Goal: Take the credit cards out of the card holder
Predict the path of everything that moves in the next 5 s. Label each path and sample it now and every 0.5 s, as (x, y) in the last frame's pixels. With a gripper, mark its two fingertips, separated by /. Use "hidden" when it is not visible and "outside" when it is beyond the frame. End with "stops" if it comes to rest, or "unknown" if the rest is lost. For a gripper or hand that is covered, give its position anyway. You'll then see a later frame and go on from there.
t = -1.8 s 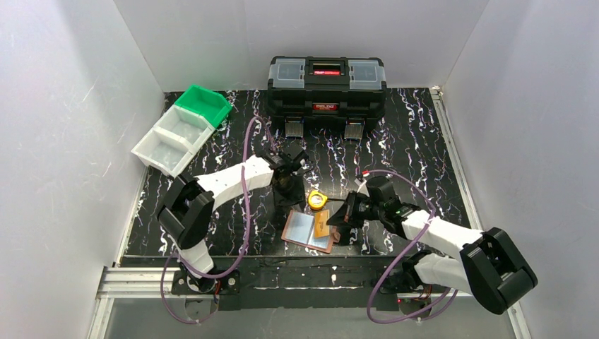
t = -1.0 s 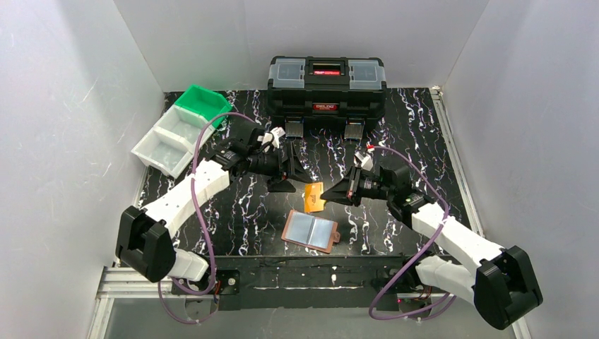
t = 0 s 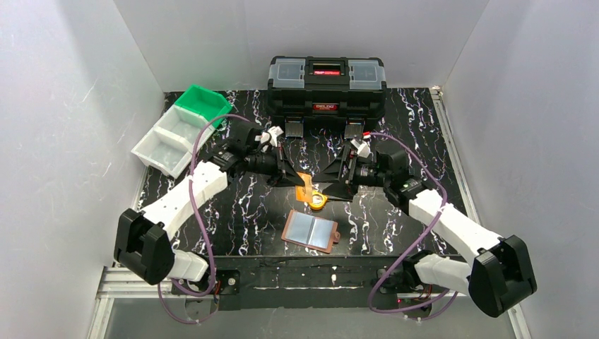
orange card: (304, 187) (257, 147) (217, 113) (208, 111) (202, 110) stops
left gripper: (303, 184)/(306, 183) (255, 144)/(257, 142) (213, 110)/(216, 107) (205, 111)/(216, 99) (201, 113)/(217, 96) (209, 119)/(226, 104) (233, 177)/(252, 168) (238, 203)/(259, 195) (248, 208)/(269, 203) (260, 210)/(279, 209) (279, 219)/(290, 218)
right gripper: (314, 178)/(323, 193) (318, 187)/(332, 199) (321, 194)/(340, 203) (319, 194)/(339, 204) (318, 196)/(339, 206) (316, 201)/(337, 209) (307, 223)/(328, 227) (300, 230)/(318, 233) (302, 230)/(313, 232) (305, 230)/(309, 231) (304, 230)/(307, 231)

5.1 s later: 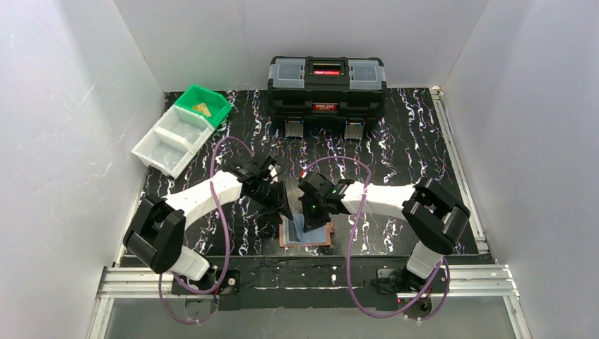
left gripper: (283, 221)/(293, 220) (287, 225)/(296, 225) (292, 229)/(299, 229) (296, 230)/(303, 230) (303, 230)/(317, 229) (310, 231)/(328, 228) (304, 226)/(317, 224) (295, 223)/(302, 222) (286, 225)/(290, 225) stops
right gripper: (303, 230)/(307, 231) (303, 230)/(307, 230) (303, 229)/(307, 229) (303, 219)/(310, 219) (317, 218)/(324, 219) (328, 217)/(335, 219) (321, 220)/(329, 222) (311, 223)/(320, 224) (304, 225)/(311, 227) (303, 230)/(308, 232) (302, 233)/(307, 234)

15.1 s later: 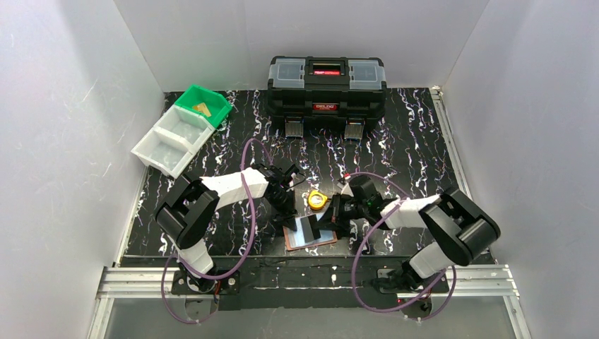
black card: (311, 228) (320, 225) (319, 217) (314, 202) (308, 188) (306, 184) (306, 183) (307, 182) (283, 148) (235, 116) (189, 126)
left gripper: (294, 231)/(298, 230) (291, 230)/(295, 230) (288, 211)/(292, 210) (288, 198)/(298, 192) (288, 186)/(305, 175) (293, 182)/(308, 174) (301, 182)/(308, 178) (303, 181)/(306, 179) (279, 147)/(281, 145) (232, 116)/(234, 114) (188, 120)/(191, 118)
right gripper: (316, 224)/(318, 227) (325, 221)/(326, 224) (324, 213)/(326, 216) (319, 199)/(320, 201) (313, 184)/(315, 187) (311, 181)/(313, 184) (311, 180)/(313, 183) (312, 173)/(316, 187) (331, 157)/(342, 175) (346, 162)/(365, 175) (365, 157)/(386, 171)

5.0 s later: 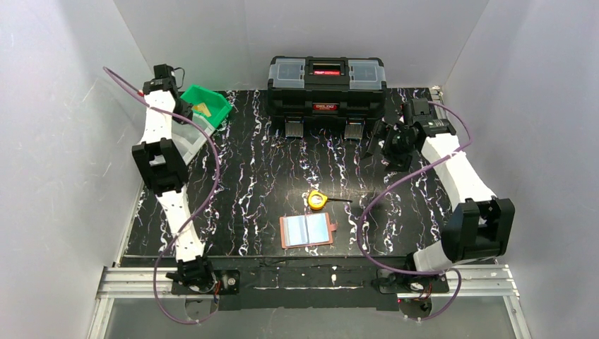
left gripper: (187, 120)/(190, 118) (181, 119)/(191, 108) (189, 115)/(204, 98) (229, 126)/(247, 109) (239, 188)/(260, 178) (250, 214)/(272, 208) (256, 212)/(276, 208) (268, 218)/(283, 215) (279, 225)/(291, 222) (286, 230)/(296, 227) (290, 230)/(295, 229)
right gripper: (365, 156)/(387, 170) (359, 158)/(380, 173) (349, 164)/(370, 177) (329, 186)/(354, 193) (314, 213)/(336, 213) (298, 228)/(317, 225) (297, 233)/(309, 231) (299, 234)/(305, 235) stops

